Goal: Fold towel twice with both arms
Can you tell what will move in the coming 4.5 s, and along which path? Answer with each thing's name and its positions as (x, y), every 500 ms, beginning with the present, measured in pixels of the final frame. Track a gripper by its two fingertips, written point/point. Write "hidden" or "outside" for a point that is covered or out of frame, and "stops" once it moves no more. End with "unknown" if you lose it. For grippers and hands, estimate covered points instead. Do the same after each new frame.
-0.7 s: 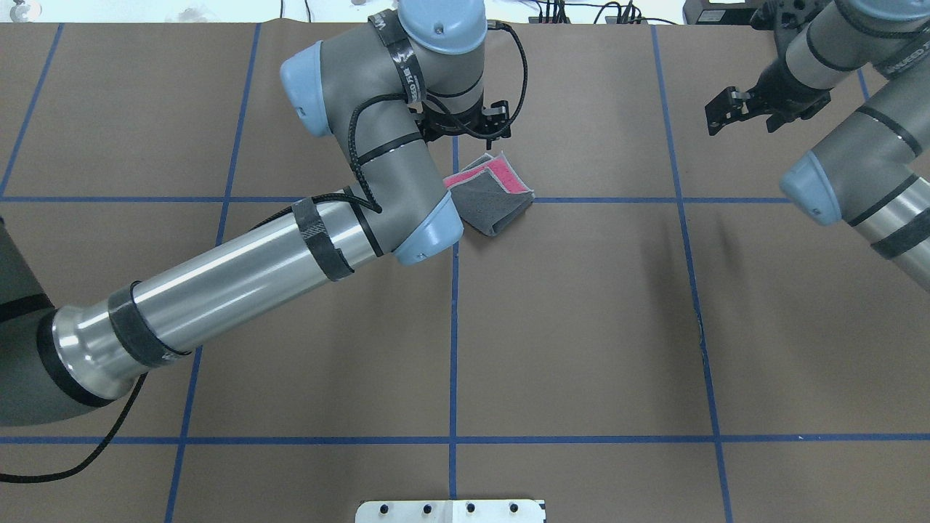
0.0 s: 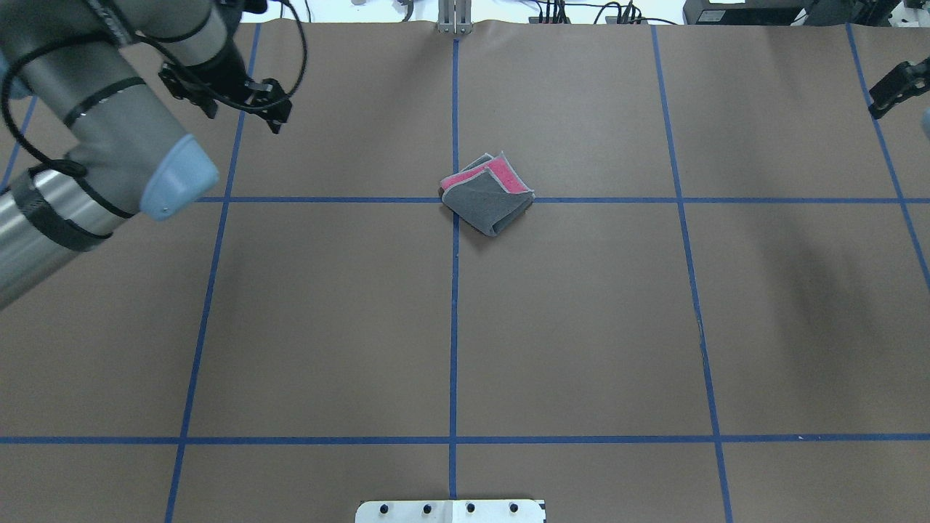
robot's left gripper: (216, 115)/(275, 129) (14, 82)/(71, 106) outside outside outside outside outside stops
robot's right gripper: (876, 114)/outside outside outside outside outside outside outside outside stops

